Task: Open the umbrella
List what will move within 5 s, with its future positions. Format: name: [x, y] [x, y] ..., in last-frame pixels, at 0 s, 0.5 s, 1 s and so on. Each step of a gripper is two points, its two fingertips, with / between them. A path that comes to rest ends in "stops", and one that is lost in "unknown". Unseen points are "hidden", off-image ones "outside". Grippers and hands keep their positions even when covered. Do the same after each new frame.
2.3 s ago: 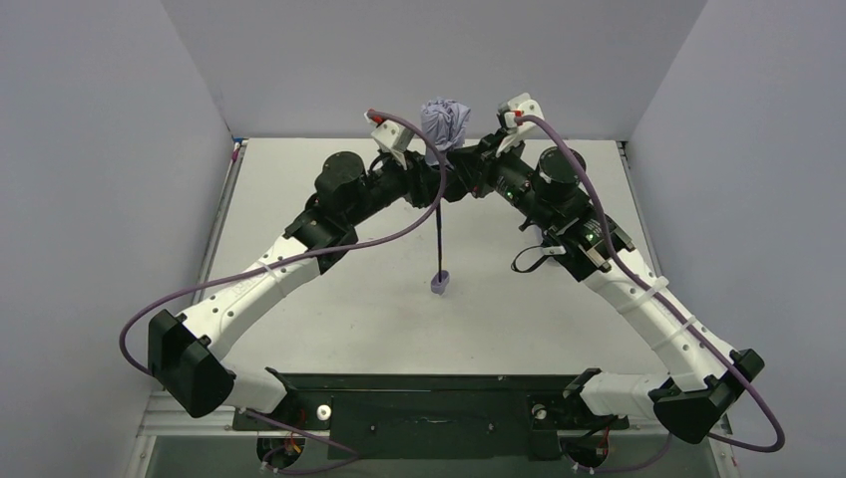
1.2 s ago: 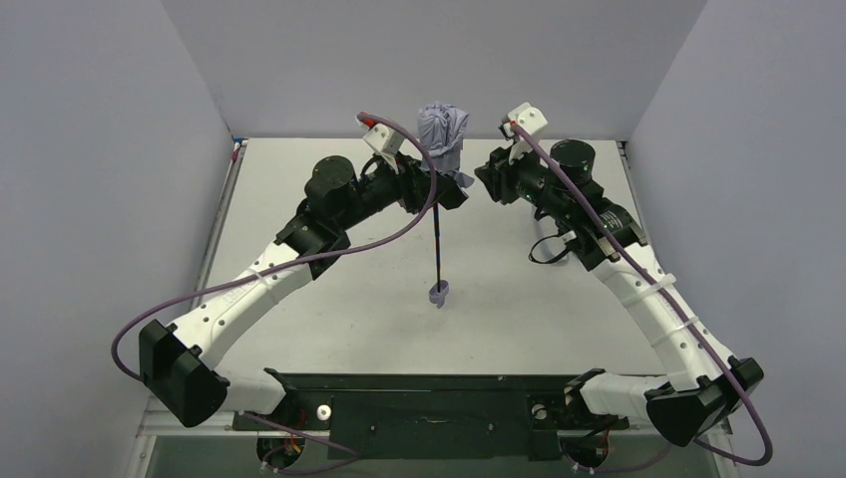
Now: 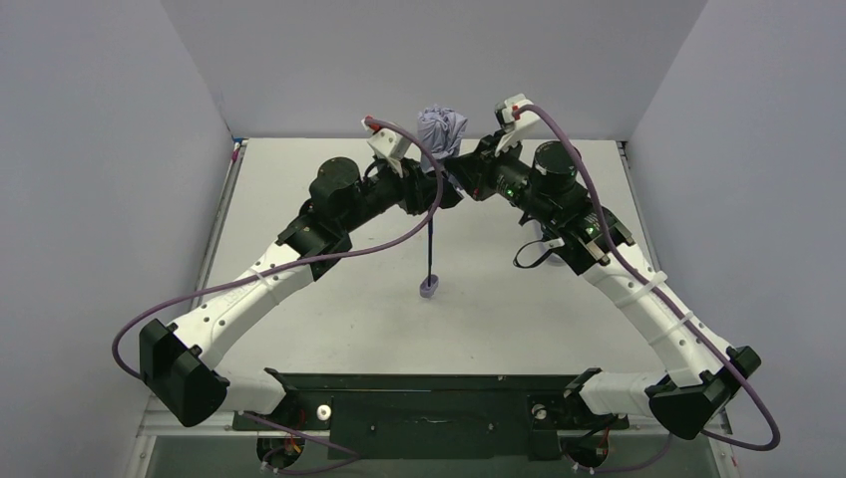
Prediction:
lavender folding umbrella: [439, 169] [442, 176] [444, 181] [443, 179] [445, 194] [417, 210] [429, 207] [440, 192] [455, 154] [441, 149] [426, 160]
robot's left gripper: [438, 171]/[448, 178] [438, 177]/[447, 183] [440, 181]/[446, 187] [435, 174]/[441, 180] [433, 185]/[439, 197] [421, 206]/[419, 215] [433, 203]/[430, 210] [427, 184]/[421, 207] [358, 143]/[390, 177] [384, 101]/[399, 107] [398, 95]/[403, 99]
robot's right gripper: [450, 161]/[450, 161] [455, 167]/[455, 167] [491, 165]/[491, 165] [483, 178]/[503, 168] [514, 165]/[537, 159] [476, 186]/[497, 176] [439, 242]/[460, 223] [453, 225]/[458, 221] [465, 173]/[471, 170] [448, 183]/[455, 177] [438, 190]/[445, 184]

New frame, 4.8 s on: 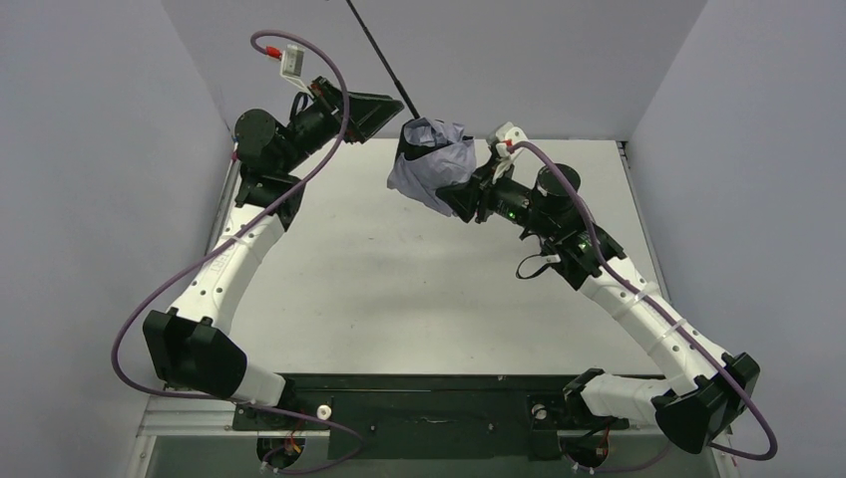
lavender folding umbrella: [428, 156] [424, 164] [422, 168] [395, 177] [397, 203] [400, 220] [409, 229] [423, 239] [435, 246] stops
robot's left gripper: [390, 98]/[400, 101] [403, 94]/[405, 95] [407, 95]/[407, 95] [408, 118]/[409, 118] [426, 149]/[426, 150] [434, 157]/[434, 158] [428, 150]/[428, 151] [441, 160]/[442, 161] stops
robot's right gripper: [440, 188]/[448, 182] [434, 196]/[441, 189] [434, 200]/[441, 193] [456, 223]/[481, 201] [479, 206]/[499, 193] [441, 207]/[454, 194] [463, 260]/[468, 250] [464, 214]/[475, 201] [466, 209]/[472, 205] [470, 199]/[488, 185] [423, 186]/[437, 170]

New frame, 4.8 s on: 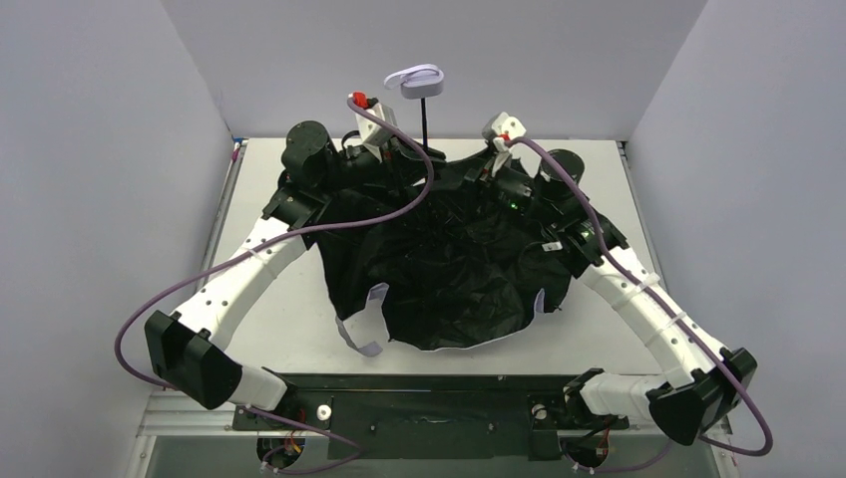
lavender folding umbrella: [436, 246] [439, 246] [441, 242] [439, 237] [444, 230] [438, 229] [426, 231] [414, 235] [400, 245] [391, 253] [387, 254]
robot's left gripper: [445, 158]/[445, 159] [448, 151]/[448, 153] [404, 147]/[420, 167] [419, 228]/[423, 234] [396, 214]/[407, 234] [410, 157]/[418, 164] [360, 131]/[381, 147] [431, 151]/[444, 176] [451, 169]/[453, 173] [437, 191]/[439, 195] [434, 184]/[436, 188]
robot's right gripper: [434, 187]/[450, 169] [418, 184]/[419, 184] [430, 176]/[430, 175] [432, 159]/[433, 159] [442, 149]/[443, 148] [441, 153]/[442, 152] [442, 150]/[442, 150] [439, 150]/[440, 149] [435, 151]/[436, 150] [430, 172]/[430, 172] [431, 162]/[432, 161]

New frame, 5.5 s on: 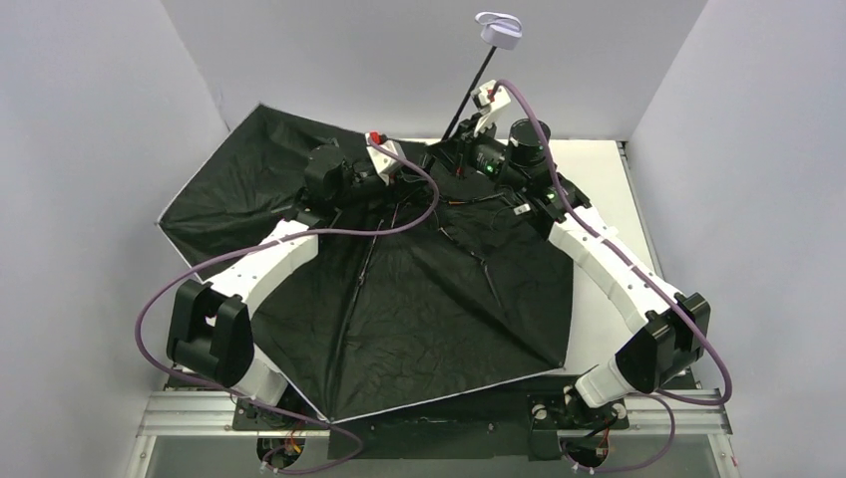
lavender folding umbrella: [383, 254] [360, 231] [375, 251] [412, 262] [477, 278] [482, 277] [482, 277] [462, 271] [394, 226] [336, 170] [317, 118]
grey clamshell case: hidden [567, 228] [567, 228] [586, 231] [642, 235] [648, 235] [648, 235] hidden hidden hidden [648, 235]
robot's left gripper: [423, 175]/[425, 179] [394, 180]/[396, 184] [391, 192]/[399, 204] [402, 181]/[416, 203] [439, 154]/[453, 185] [464, 190]/[477, 216] [488, 224]/[492, 233] [477, 219]/[478, 220] [419, 183]/[420, 184] [406, 156]/[406, 157] [401, 129]/[401, 129]
robot's right gripper: [434, 144]/[435, 144] [447, 130]/[447, 130] [435, 139]/[435, 139] [442, 119]/[442, 119] [447, 114]/[447, 114] [456, 125]/[460, 122] [466, 121]/[489, 102] [497, 87]/[531, 67] [508, 82]/[544, 69] [467, 168]/[493, 150] [453, 237]/[475, 218]

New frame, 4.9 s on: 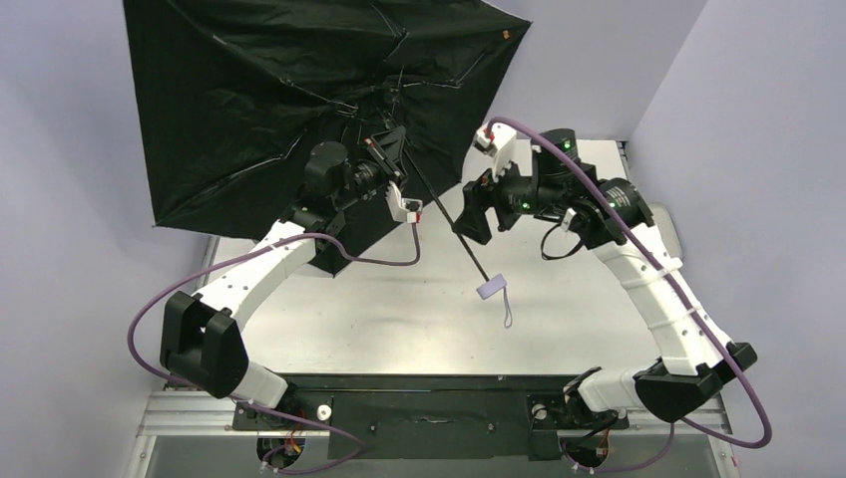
lavender folding umbrella: [315, 116] [324, 121] [335, 112] [347, 103] [360, 98] [363, 95] [354, 97] [315, 124] [347, 85] [369, 65] [355, 55]
robot's left gripper: [402, 131]/[402, 131] [400, 126]/[400, 127] [380, 110]/[380, 111] [378, 85]/[378, 87] [370, 67]/[369, 69] [369, 57]/[368, 59] [370, 61]/[369, 64] [348, 58]/[346, 75] [344, 79]/[347, 112] [348, 84]/[377, 125] [391, 85]/[412, 88]
robot's right gripper: [455, 225]/[476, 205] [446, 261]/[462, 250] [459, 253]/[459, 253] [468, 245]/[468, 244] [473, 234]/[474, 232] [474, 228]/[475, 226] [474, 228]/[475, 226] [460, 243]/[461, 242] [443, 221]/[443, 221] [437, 198]/[437, 198] [426, 190]/[426, 190]

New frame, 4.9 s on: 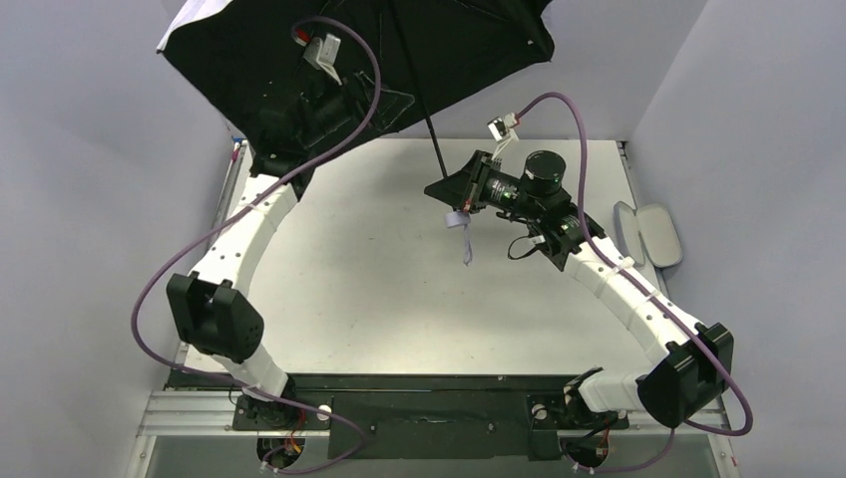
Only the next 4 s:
lavender folding umbrella: [357, 55] [343, 52] [363, 66] [418, 121] [422, 194] [416, 223] stops
robot's left gripper: [387, 87]/[410, 94] [407, 58]/[418, 55] [420, 85]/[421, 85] [424, 158]/[425, 158] [425, 202]/[425, 202] [414, 219]/[429, 220] [386, 261]/[412, 273] [343, 281]/[367, 307] [293, 296]/[317, 326]
robot's right gripper: [427, 189]/[427, 189] [420, 196]/[420, 196] [441, 206]/[452, 200] [486, 223]/[509, 210] [512, 261]/[540, 246] [515, 277]/[541, 260] [515, 291]/[539, 271] [530, 306]/[551, 282] [553, 311]/[575, 287]

